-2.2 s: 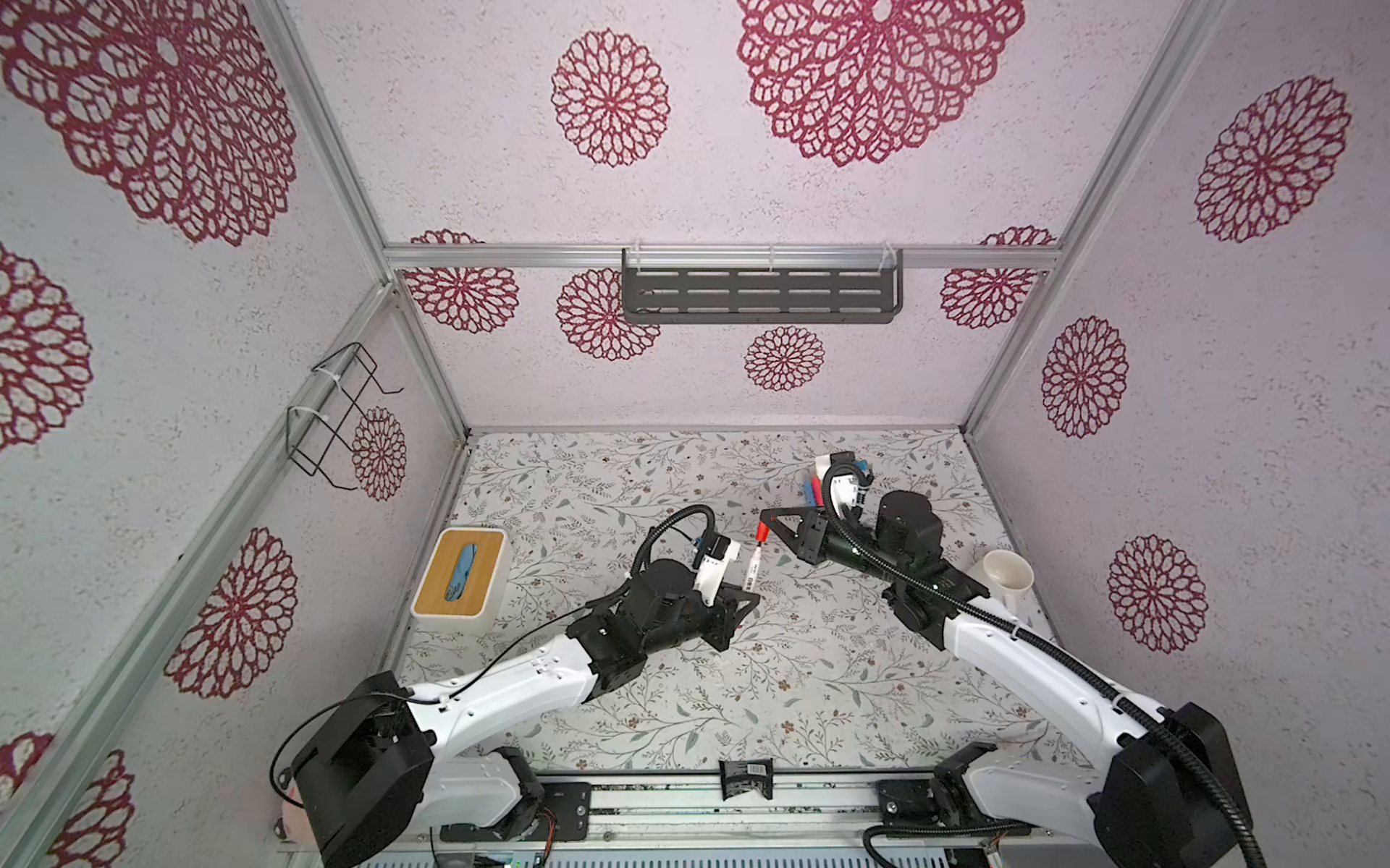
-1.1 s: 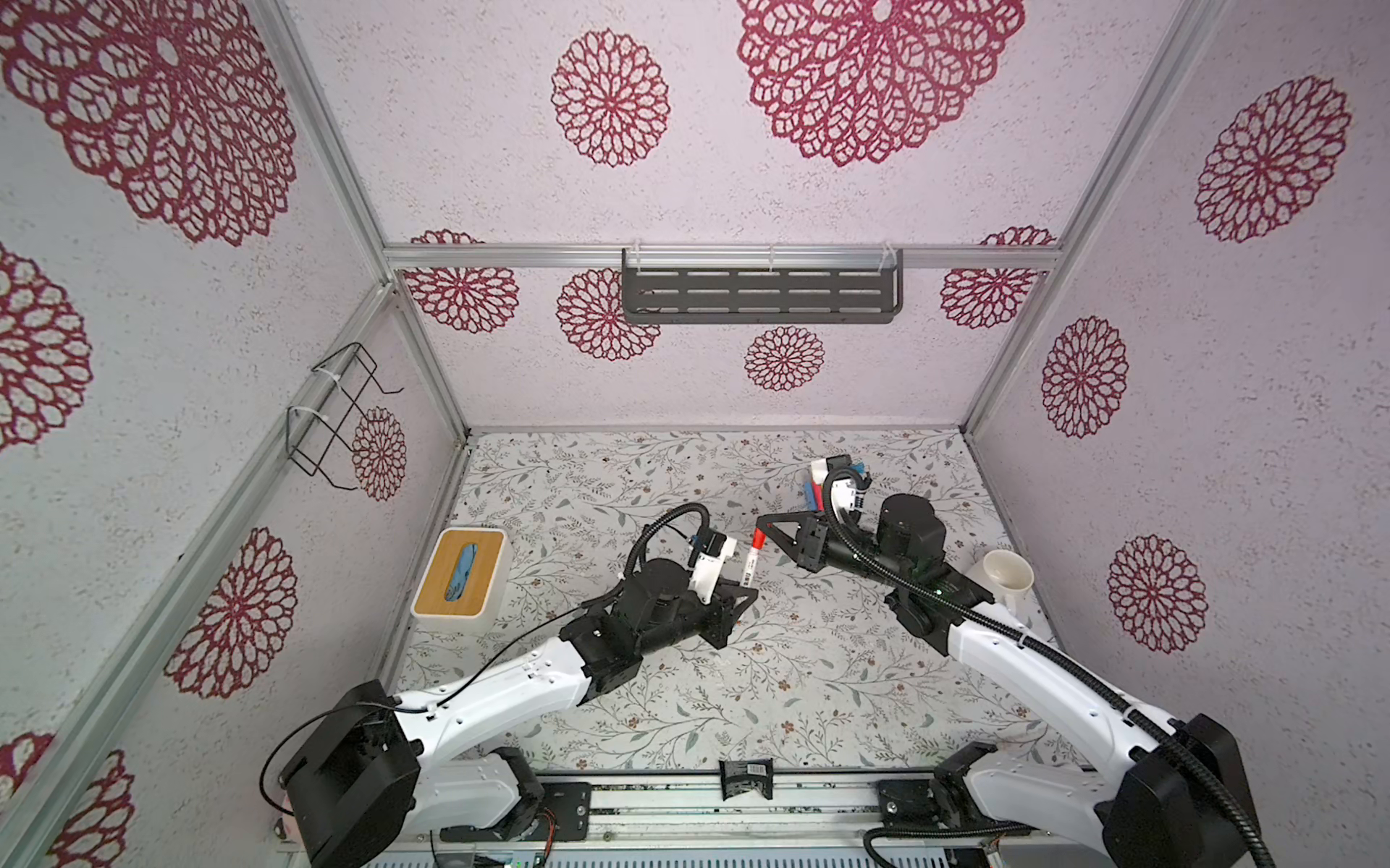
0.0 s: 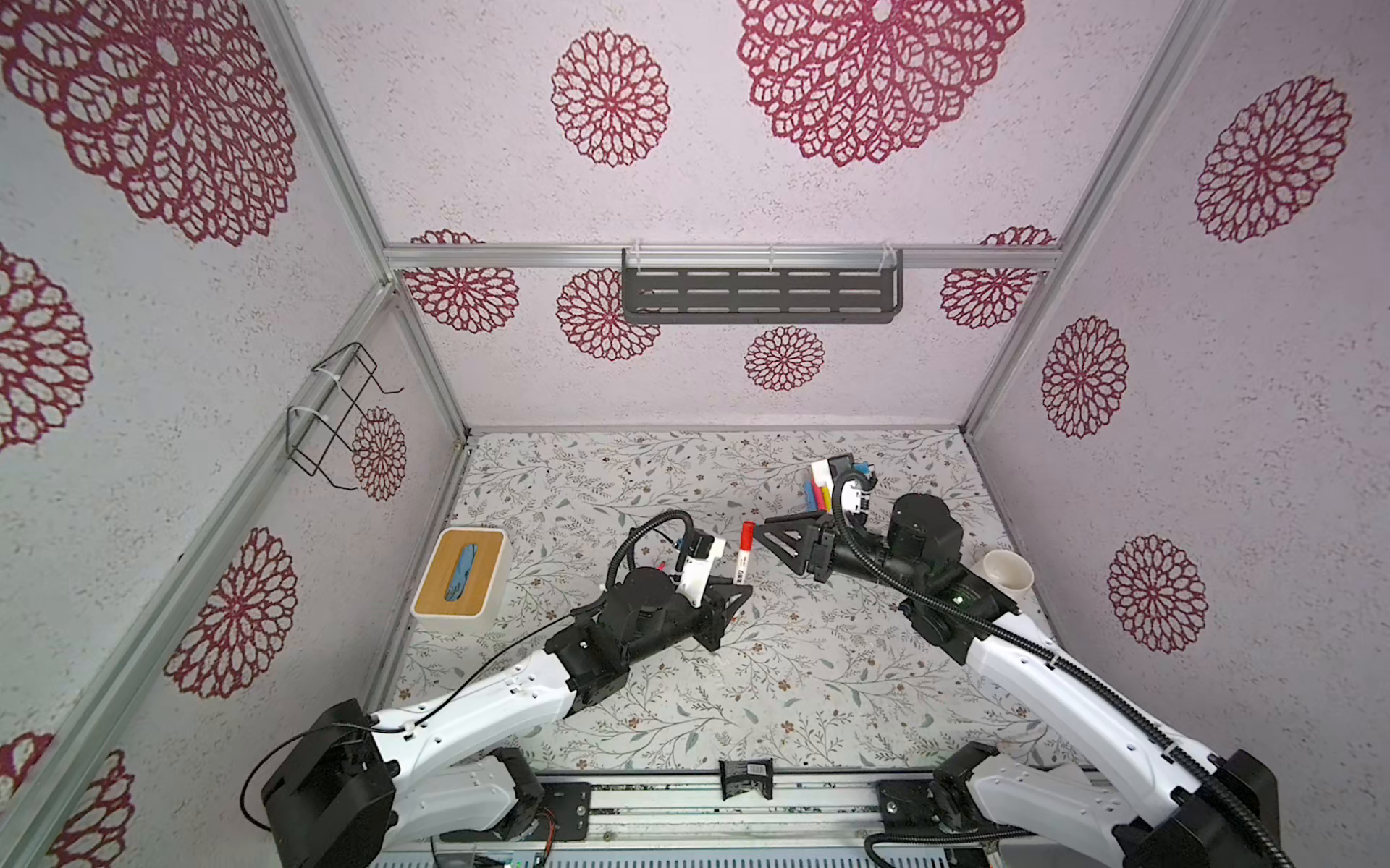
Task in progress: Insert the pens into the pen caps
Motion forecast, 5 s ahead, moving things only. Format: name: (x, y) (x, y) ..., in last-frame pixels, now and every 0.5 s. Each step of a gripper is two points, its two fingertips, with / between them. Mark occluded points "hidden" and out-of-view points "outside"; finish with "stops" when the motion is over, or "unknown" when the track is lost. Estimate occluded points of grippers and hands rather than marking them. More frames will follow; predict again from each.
white marker pen: (738, 571) (738, 571) (736, 574) (722, 588) (705, 602) (697, 592) (683, 551) (686, 551) (690, 551) (702, 547) (740, 530)
red pen cap: (747, 536) (747, 536) (744, 542) (728, 556) (709, 570) (698, 553) (676, 514) (679, 514) (683, 514) (699, 509) (740, 491)
robot's left gripper: (742, 585)/(750, 590) (743, 584)/(750, 589) (740, 583)/(748, 588) (723, 592)/(729, 596) (707, 611)/(713, 616) (707, 605)/(712, 609) (692, 559)/(698, 563) (697, 561)/(703, 565) (700, 564)/(706, 568) (704, 565)/(710, 569) (665, 559)/(690, 566)
robot's right gripper: (754, 531)/(765, 524) (741, 524)/(750, 520) (740, 529)/(744, 527) (720, 547)/(725, 545) (701, 571)/(706, 568) (701, 565)/(709, 560) (722, 558)/(737, 543) (692, 554)/(703, 542) (681, 552)/(690, 543) (685, 550)/(689, 546) (751, 510)/(758, 509)

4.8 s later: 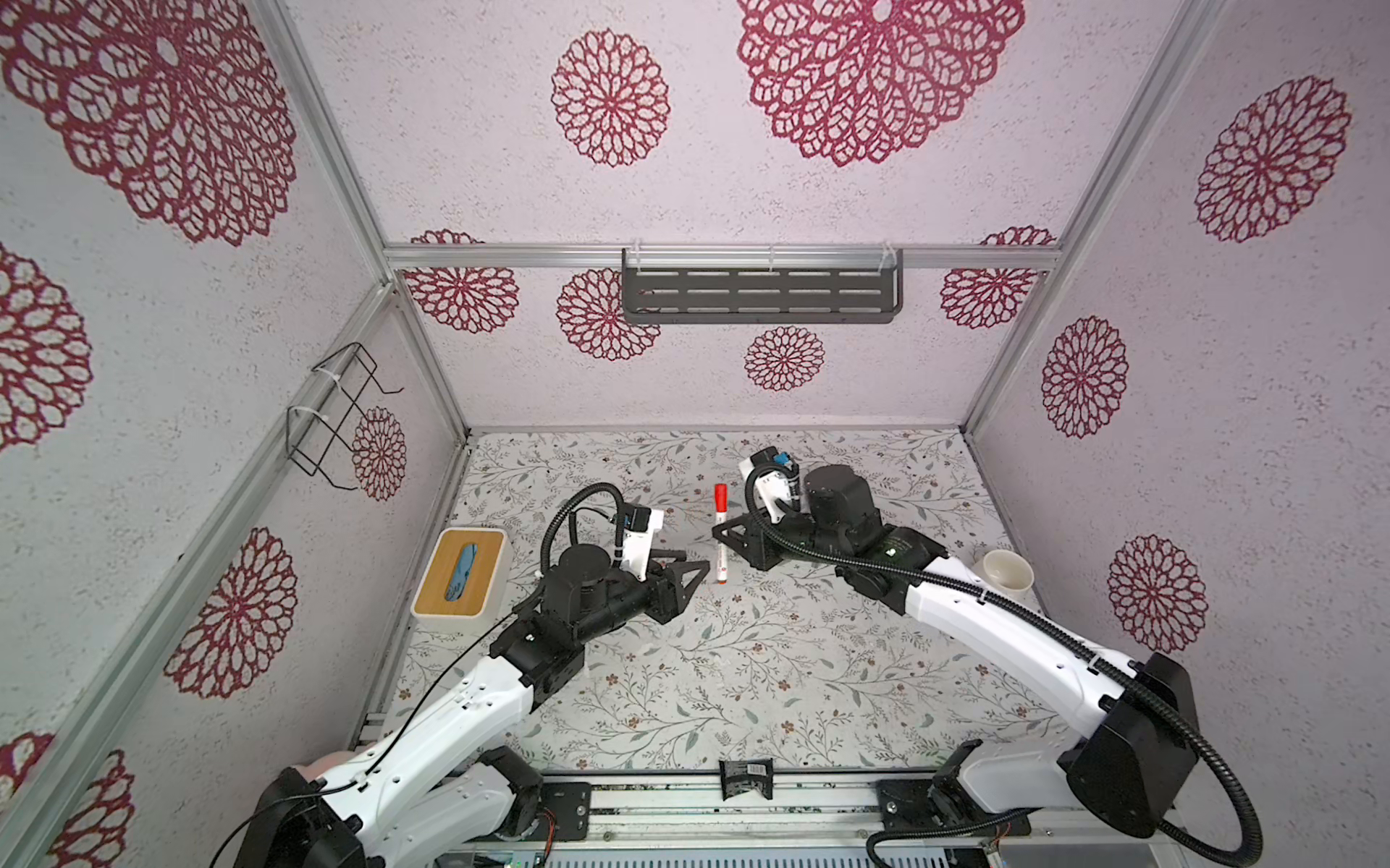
white marker pen: (721, 538) (775, 516) (777, 509) (793, 498) (799, 495) (799, 495) (799, 495) (799, 495) (799, 495) hidden (799, 495)
red pen cap: (721, 497) (773, 480) hidden hidden hidden hidden (795, 471) (795, 471) (795, 471) hidden (795, 471)
pink highlighter pen: hidden hidden (658, 579) (658, 579) (658, 579) (658, 579) (658, 579) (658, 579) hidden (681, 580) (703, 571)
robot's left gripper: (687, 556)/(708, 567) (641, 567)/(668, 570) (633, 579)/(660, 580) (631, 578)/(658, 579) (628, 579)/(656, 579) (625, 590)/(653, 589) (627, 590)/(652, 590) (627, 603)/(648, 604) (641, 598)/(649, 598) (671, 601)/(679, 602) (700, 592)/(707, 593)
robot's right gripper: (715, 530)/(721, 528) (771, 506)/(779, 506) (774, 499)/(780, 498) (789, 485)/(802, 484) (780, 484)/(797, 481) (788, 489)/(808, 487) (802, 517)/(822, 515) (801, 518)/(820, 516) (799, 514)/(818, 513) (757, 537)/(778, 537) (714, 546)/(728, 547)

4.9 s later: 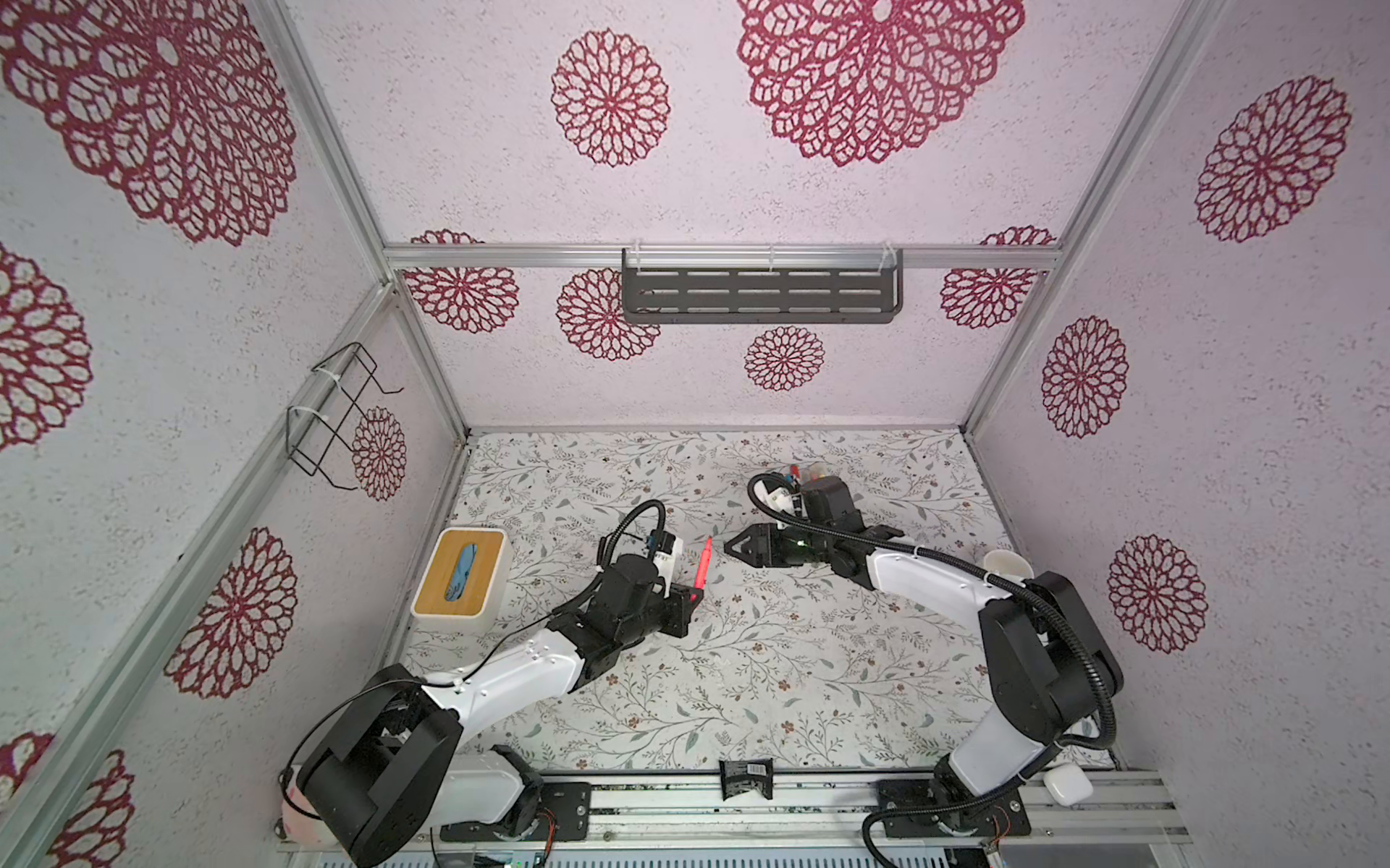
robot's right gripper: (725, 548)/(741, 549) (704, 545)/(714, 545) (702, 548)/(705, 548) (701, 549)/(704, 549) (698, 549)/(702, 549) (702, 550)/(716, 550) (806, 527)/(826, 535) (815, 553)/(836, 561) stops

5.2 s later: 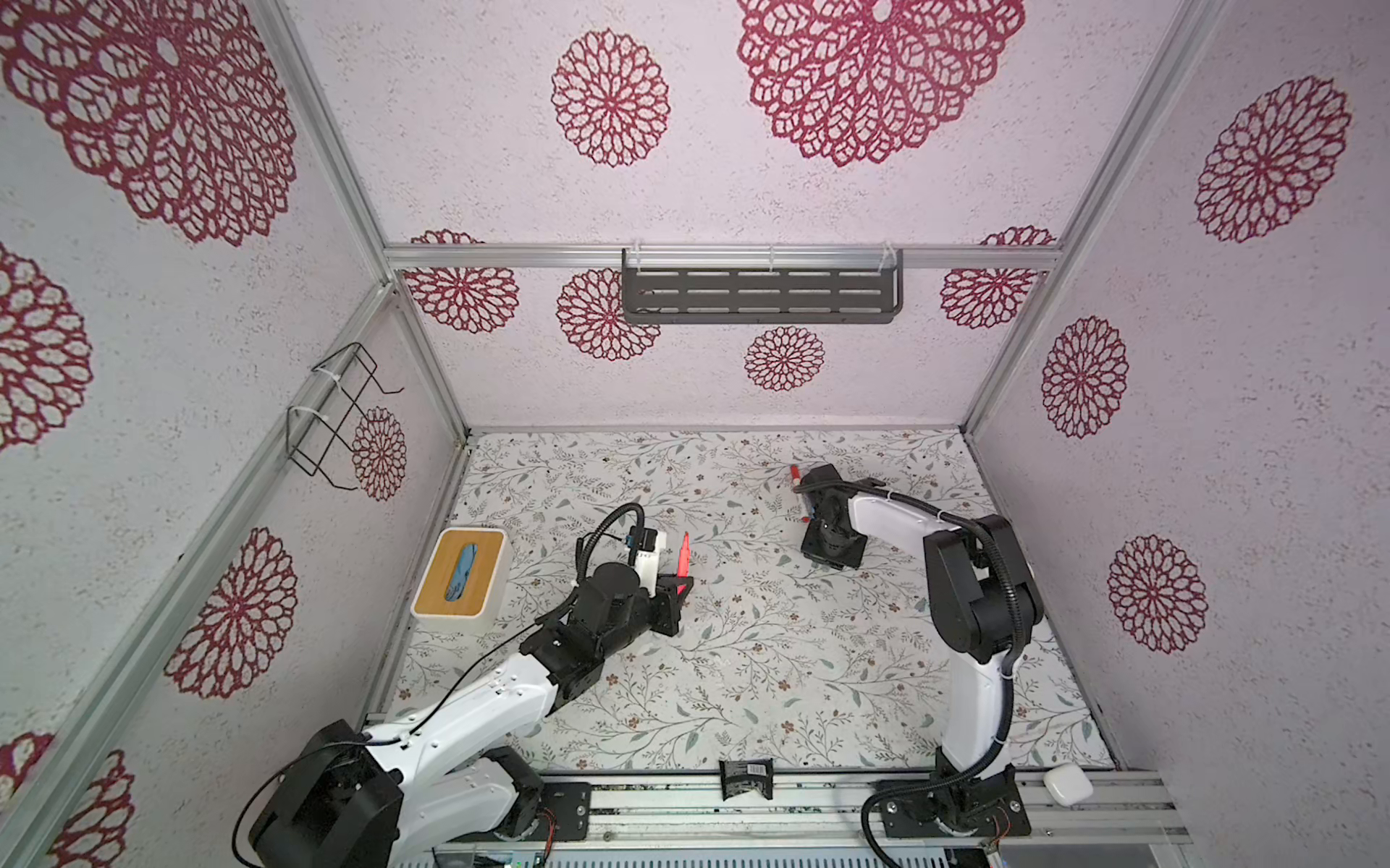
clear pen cap: hidden (769, 529) (728, 520) (714, 520) (710, 523) (709, 528) (712, 539) (710, 530) (708, 521) (704, 528) (697, 551)
robot's left gripper: (682, 579)/(689, 581) (689, 580)/(696, 582) (708, 585)/(715, 588) (711, 582)/(718, 585) (710, 577)/(717, 580) (710, 572)/(717, 574) (713, 564)/(720, 567) (711, 561)/(718, 563) (711, 564)/(717, 567) (711, 565)/(717, 568) (699, 584)/(705, 587)
robot's right gripper: (824, 561)/(830, 562) (771, 522)/(775, 524) (726, 501)/(727, 501) (713, 507)/(716, 507) (709, 515)/(711, 515) (704, 522)/(706, 522) (713, 544)/(724, 537) (715, 479)/(734, 468) (702, 506)/(720, 497) (696, 513)/(700, 511) (689, 542)/(693, 540)

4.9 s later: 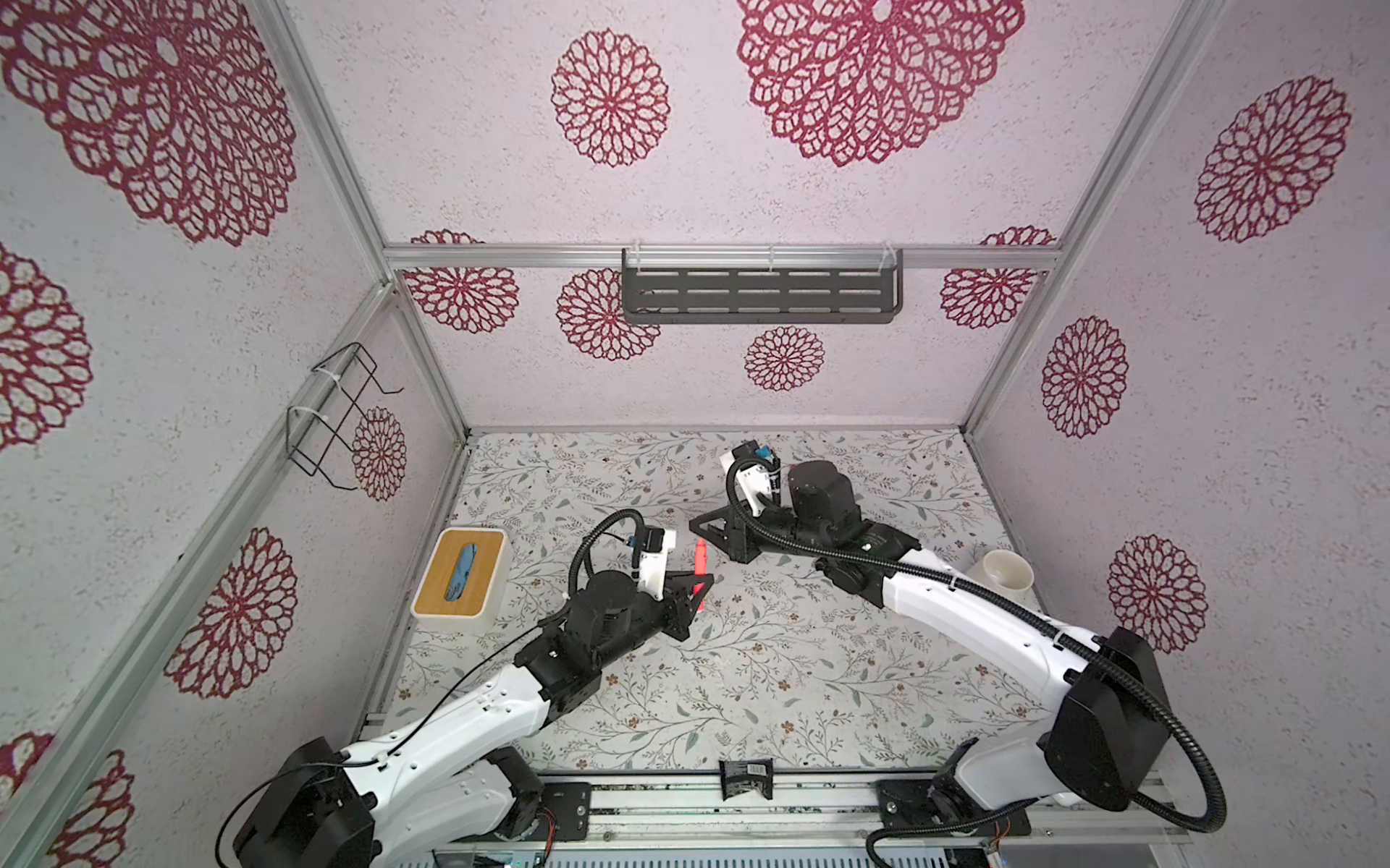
pink highlighter pen: (699, 571) (694, 597) (693, 614) (703, 595) (708, 580) (713, 578) (714, 572) (710, 561) (706, 527) (673, 533) (706, 520)
clear pen cap: (699, 538) (697, 563) (697, 579) (704, 564) (708, 548) (713, 543) (716, 535) (713, 526) (706, 497) (669, 507) hidden
robot's left gripper: (702, 573)/(709, 575) (698, 604)/(703, 607) (697, 610)/(703, 614) (698, 572)/(705, 576) (712, 578)/(719, 582) (717, 577)/(723, 581) (719, 574)/(726, 579) (697, 557)/(720, 566) (643, 561)/(671, 566) (619, 567)/(648, 570) (615, 570)/(644, 573)
robot's right gripper: (691, 528)/(694, 525) (689, 570)/(694, 567) (690, 569)/(695, 567) (750, 542)/(775, 530) (720, 566)/(744, 551) (712, 567)/(726, 558) (701, 563)/(706, 559) (702, 548)/(707, 545) (698, 510)/(705, 508) (664, 520)/(670, 519) (696, 504)/(702, 503)

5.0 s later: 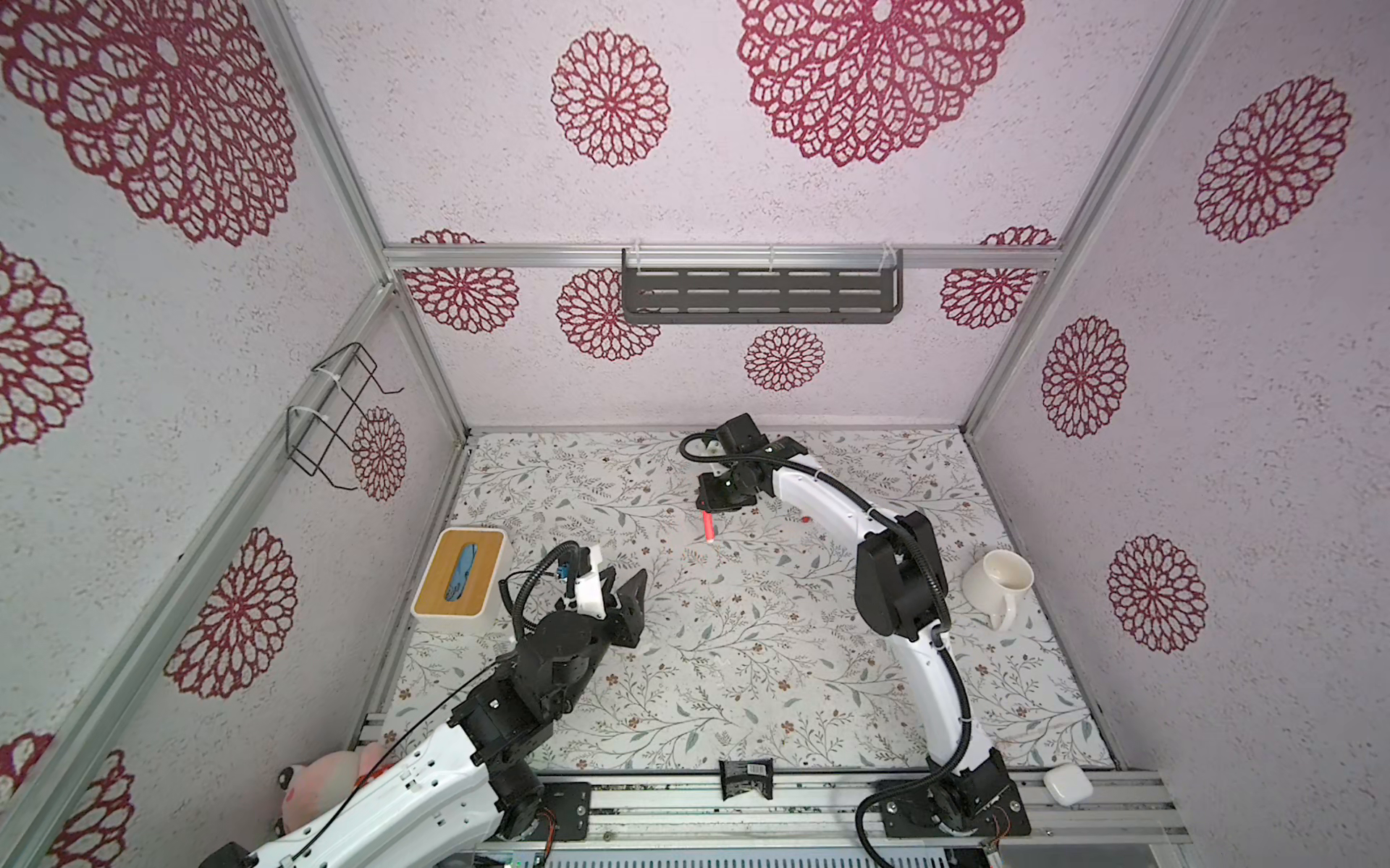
pink highlighter pen: (708, 519) (749, 510) (775, 508) (792, 501) stops
robot's left gripper: (614, 570)/(644, 573) (619, 572)/(649, 577) (646, 580)/(674, 588) (653, 581)/(680, 590) (632, 569)/(665, 576) (570, 544)/(633, 547) (551, 544)/(616, 544) (527, 548)/(593, 543) (513, 565)/(576, 557) (499, 588)/(561, 579) (483, 601)/(546, 584)
robot's right gripper: (700, 503)/(706, 502) (745, 494)/(751, 494) (771, 492)/(778, 491) (775, 489)/(805, 487) (787, 448)/(826, 447) (812, 465)/(866, 463) (848, 489)/(906, 488) (873, 538)/(933, 539) (896, 575)/(959, 581) (905, 602)/(968, 612) (917, 606)/(980, 621)

